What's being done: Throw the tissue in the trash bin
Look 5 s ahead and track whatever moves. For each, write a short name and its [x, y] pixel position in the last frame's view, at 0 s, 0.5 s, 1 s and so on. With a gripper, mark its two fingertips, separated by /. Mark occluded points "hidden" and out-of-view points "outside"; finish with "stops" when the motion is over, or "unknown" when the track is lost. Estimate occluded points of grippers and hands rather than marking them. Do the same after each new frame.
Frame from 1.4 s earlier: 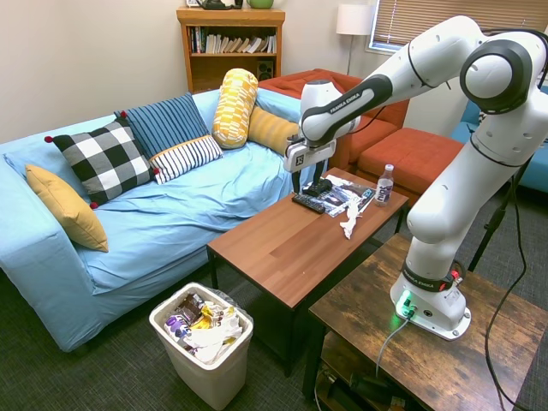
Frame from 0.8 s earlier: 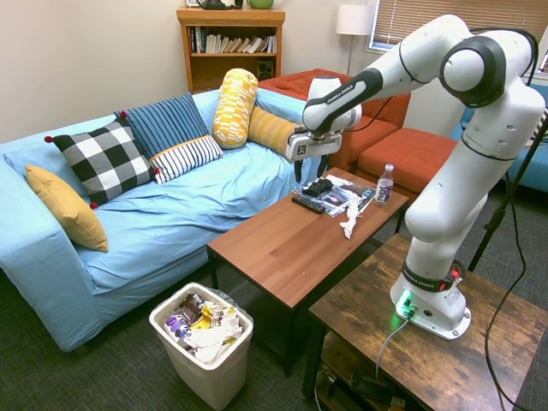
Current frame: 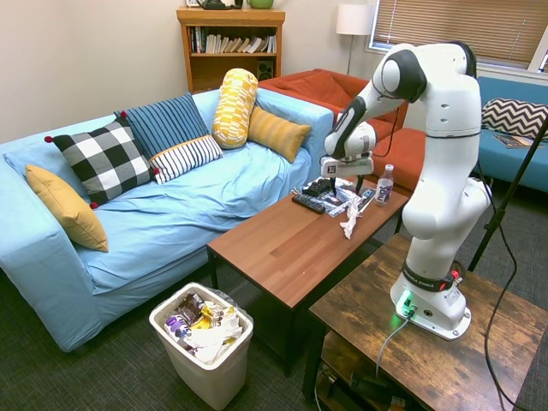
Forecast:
crumpled white tissue: [350, 219] [350, 219] [350, 219] [349, 220] [348, 220] [340, 213] [302, 194] [255, 209] [229, 250] [220, 285] [215, 303]
robot gripper: [335, 196]/[357, 193] [338, 208]/[360, 206] [342, 220]/[362, 218] [343, 220]/[357, 219] [344, 220]/[353, 220] [338, 212]/[342, 212] [299, 191]/[303, 190] [251, 205]/[254, 202] [222, 247]/[225, 244] [211, 285]/[214, 281] [205, 301]/[210, 296]

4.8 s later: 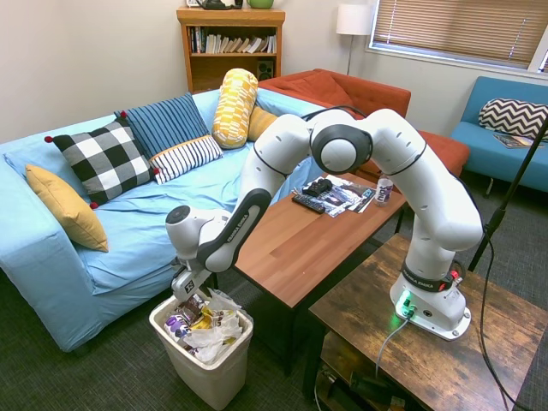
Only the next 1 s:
crumpled white tissue: [218, 301] [212, 307] [207, 313]
robot gripper: [207, 301]/[211, 298] [202, 301]/[210, 292] [198, 301]/[210, 287]

